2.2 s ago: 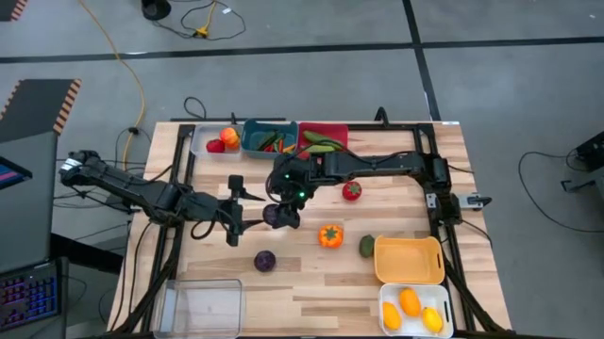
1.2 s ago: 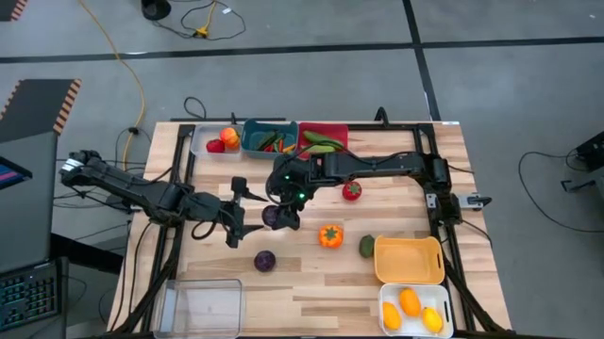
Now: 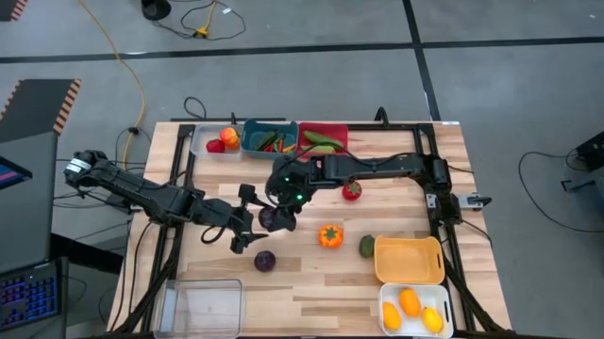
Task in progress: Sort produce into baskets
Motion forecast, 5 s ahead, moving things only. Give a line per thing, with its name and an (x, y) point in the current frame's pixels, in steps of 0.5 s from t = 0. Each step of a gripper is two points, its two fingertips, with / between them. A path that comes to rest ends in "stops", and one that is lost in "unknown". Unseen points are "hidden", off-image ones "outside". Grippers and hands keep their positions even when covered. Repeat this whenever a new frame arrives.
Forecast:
dark purple cabbage: (269, 218) (276, 217) (273, 217) (272, 217) (270, 218) (264, 225) (223, 268) (201, 289) (200, 300) (194, 315) (185, 303)
robot's left gripper: (273, 210)/(268, 235) (277, 207)/(273, 233) (277, 206)/(273, 232) (276, 208)/(274, 225) (276, 207)/(274, 225) (269, 215)/(266, 233) (229, 263)/(223, 277) (206, 283)/(201, 296) (206, 281)/(200, 297) (211, 280)/(204, 298) (215, 276)/(209, 294)
robot's right gripper: (268, 228)/(272, 215) (275, 230)/(281, 218) (271, 229)/(276, 217) (270, 229)/(277, 217) (270, 230)/(277, 216) (282, 224)/(289, 207) (287, 214)/(294, 197) stops

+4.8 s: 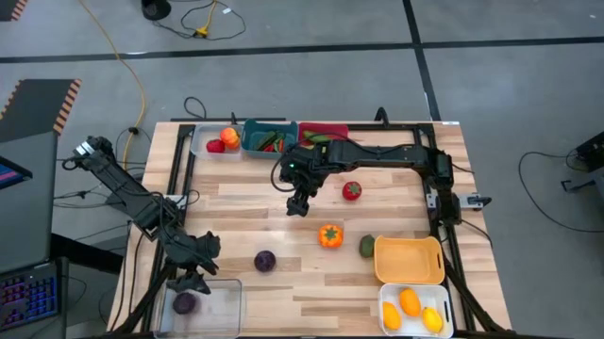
robot's left gripper: (215, 276)/(209, 294) (218, 272)/(212, 292) (240, 243)/(235, 268) (262, 224)/(258, 252) (275, 236)/(270, 263) (273, 241)/(267, 267) (268, 245)/(266, 271) (269, 247)/(268, 272) stops
robot's right gripper: (287, 215)/(294, 197) (288, 218)/(294, 201) (291, 219)/(297, 202) (295, 229)/(301, 209) (310, 236)/(312, 211) (325, 242)/(329, 217) (328, 250)/(332, 226) (326, 257)/(329, 231) stops

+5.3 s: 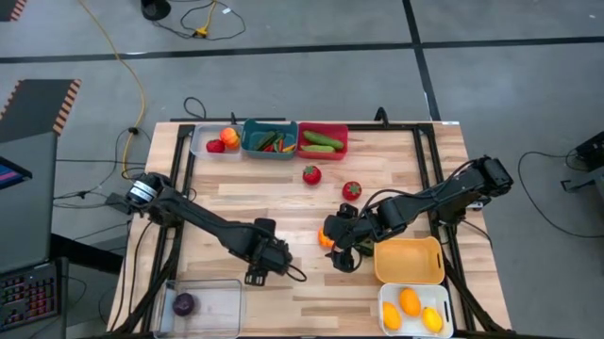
robot's left gripper: (269, 245)/(265, 264) (259, 262)/(253, 283) (227, 289)/(223, 311) (222, 292)/(219, 317) (225, 288)/(219, 319) (259, 231)/(248, 258) (284, 169)/(275, 194) (289, 150)/(282, 173) stops
robot's right gripper: (325, 257)/(328, 232) (325, 257)/(329, 232) (325, 257)/(329, 232) (326, 257)/(329, 232) (326, 257)/(329, 232) (325, 253)/(329, 228) (324, 237)/(328, 213) (321, 221)/(328, 198) (323, 230)/(328, 208) stops

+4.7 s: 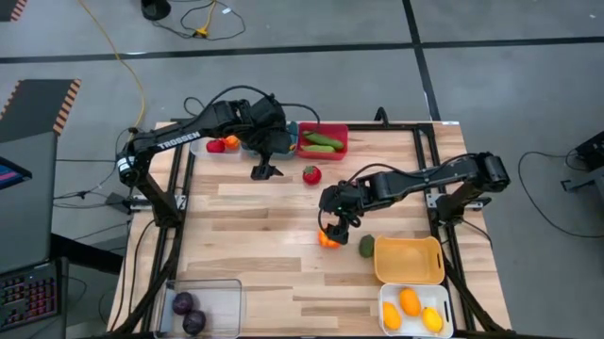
orange bell pepper: (330, 236) (330, 236) (330, 236) (328, 234) (324, 230) (307, 199) (290, 174) (287, 169) (286, 169) (286, 169) (273, 157)
robot's left gripper: (288, 151)/(282, 174) (287, 152)/(281, 175) (283, 155)/(277, 177) (283, 155)/(276, 177) (275, 152)/(268, 175) (247, 156)/(243, 181) (255, 161)/(258, 174) (274, 163)/(281, 171) (288, 164)/(296, 171) stops
robot's right gripper: (323, 232)/(328, 208) (323, 234)/(329, 211) (327, 242)/(332, 220) (330, 247)/(334, 225) (326, 242)/(331, 224) (310, 213)/(314, 195) (286, 181)/(291, 161) (286, 177)/(292, 156) stops

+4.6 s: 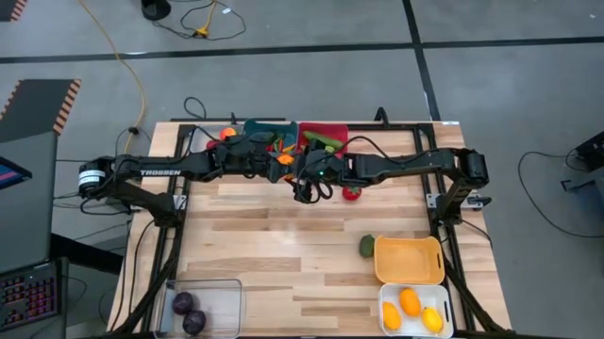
orange bell pepper: (286, 169) (270, 154) (254, 140) (235, 134) (214, 130) hidden hidden hidden (209, 140) stops
robot's left gripper: (289, 162)/(296, 168) (287, 161)/(294, 166) (263, 141)/(272, 144) (208, 120)/(223, 123) (205, 122)/(220, 126) (203, 127)/(218, 135) (206, 130)/(220, 139) (206, 131)/(221, 140) (206, 133)/(222, 143) (206, 126)/(224, 138) (209, 115)/(226, 127)
robot's right gripper: (285, 179)/(293, 155) (288, 180)/(296, 156) (301, 181)/(307, 157) stops

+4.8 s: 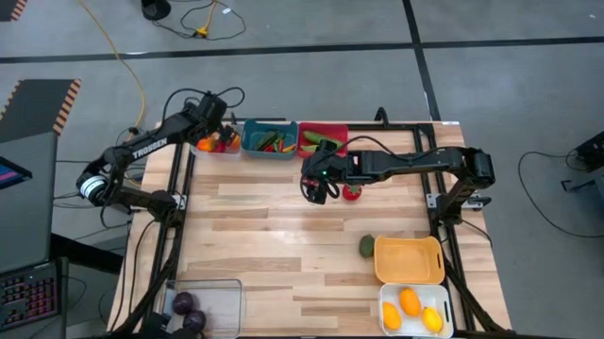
red tomato: (311, 175) hidden hidden hidden hidden hidden hidden hidden (298, 178) (297, 178) (291, 173)
robot's left gripper: (207, 117)/(225, 129) (214, 118)/(231, 130) (235, 124)/(249, 137) (241, 126)/(254, 141) (243, 128)/(255, 143) (243, 128)/(255, 144) (246, 129)/(257, 145) (272, 152)/(272, 174) (292, 157)/(290, 182) (294, 163)/(290, 188) (296, 162)/(292, 187)
robot's right gripper: (301, 182)/(307, 158) (301, 182)/(307, 158) (300, 176)/(312, 156) (303, 172)/(319, 158) (302, 175)/(319, 162) (303, 182)/(319, 170) (301, 186)/(315, 175) (292, 183)/(302, 172) (291, 184)/(297, 178) (290, 184)/(296, 178) (284, 179)/(289, 173)

